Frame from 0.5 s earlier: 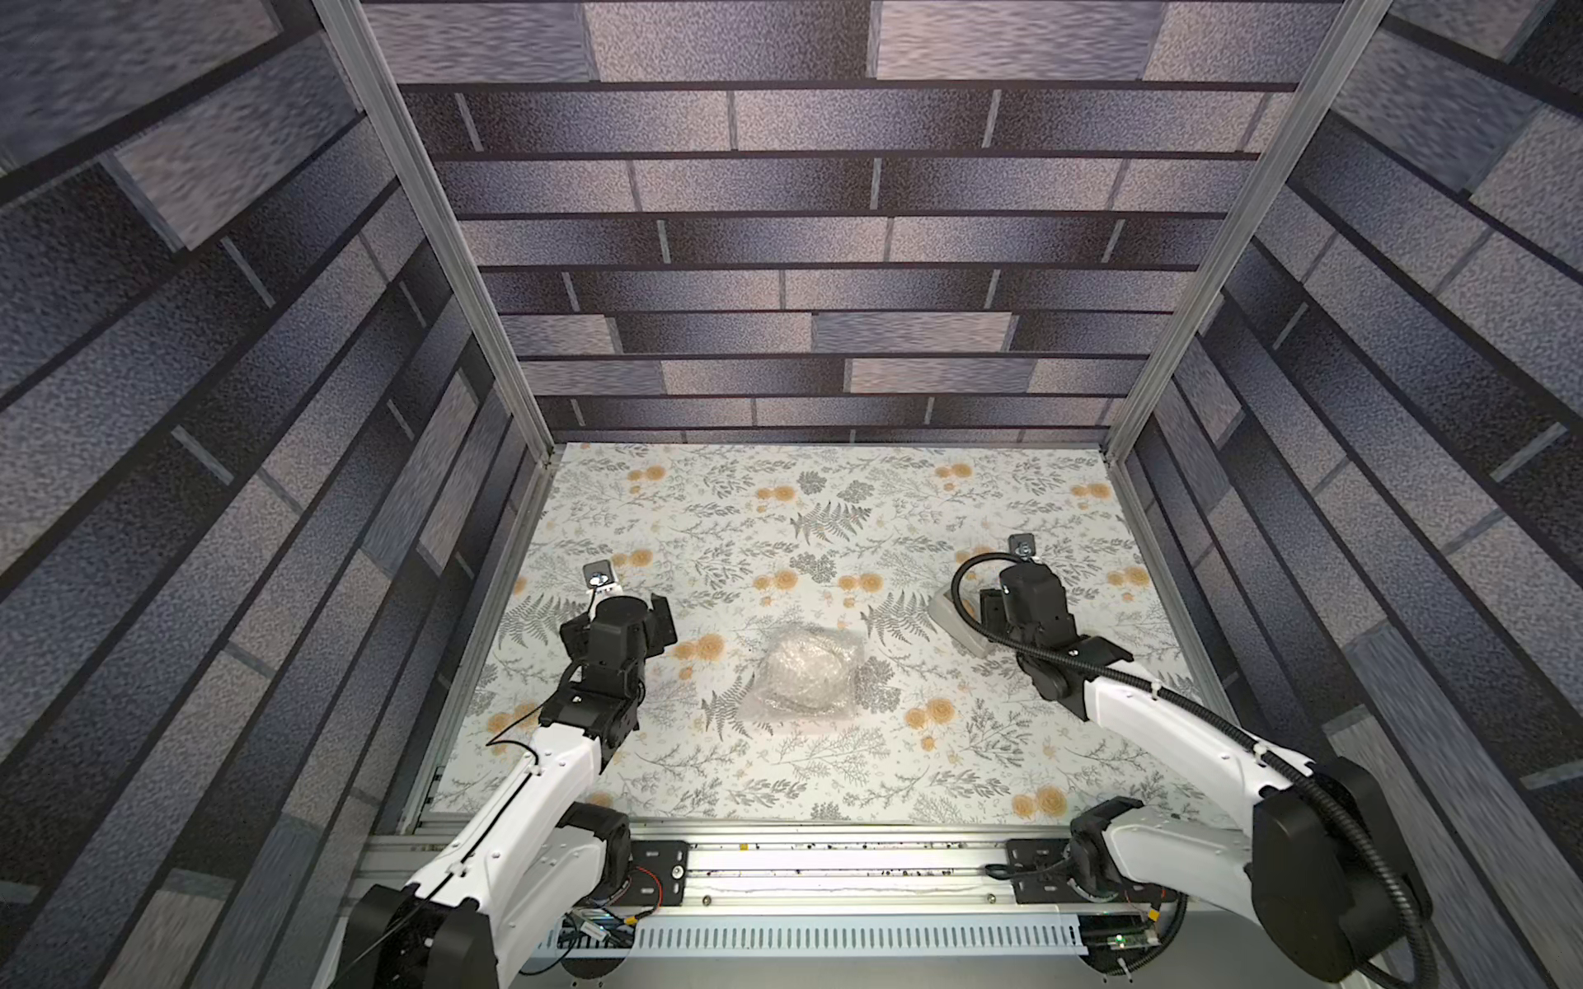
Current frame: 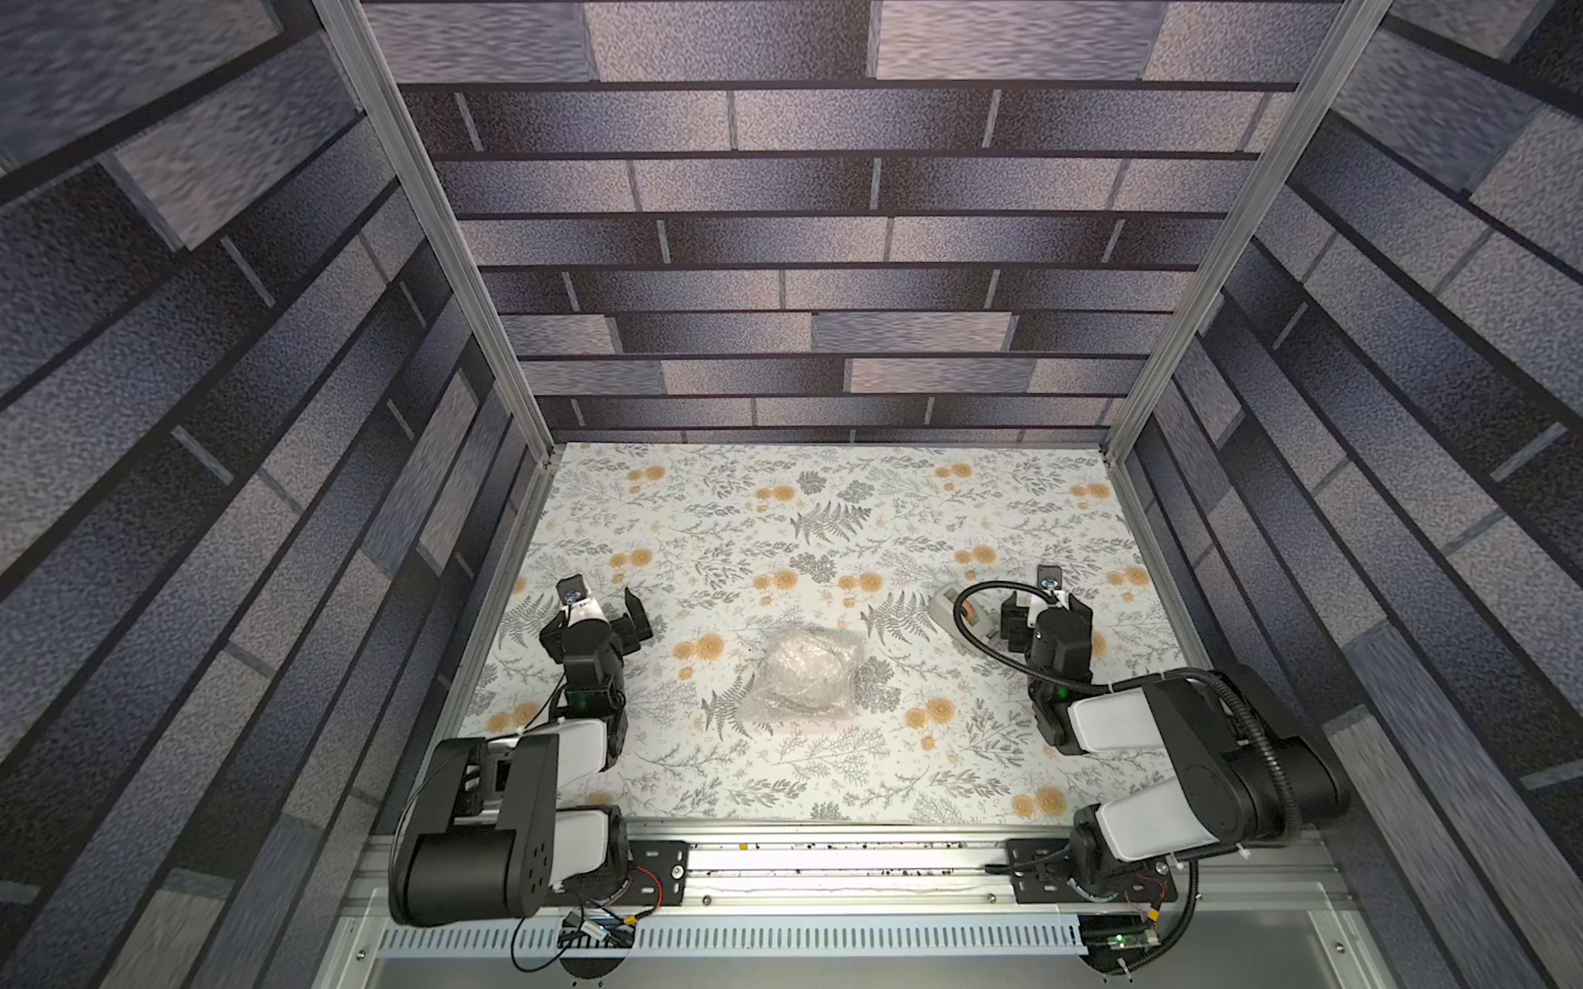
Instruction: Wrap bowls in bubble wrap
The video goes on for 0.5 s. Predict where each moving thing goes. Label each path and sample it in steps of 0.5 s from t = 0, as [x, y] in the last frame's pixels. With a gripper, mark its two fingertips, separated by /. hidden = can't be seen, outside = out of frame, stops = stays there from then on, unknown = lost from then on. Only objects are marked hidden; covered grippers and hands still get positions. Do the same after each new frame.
robot's left gripper: [566, 612]/[627, 592] [582, 580]/[641, 565]

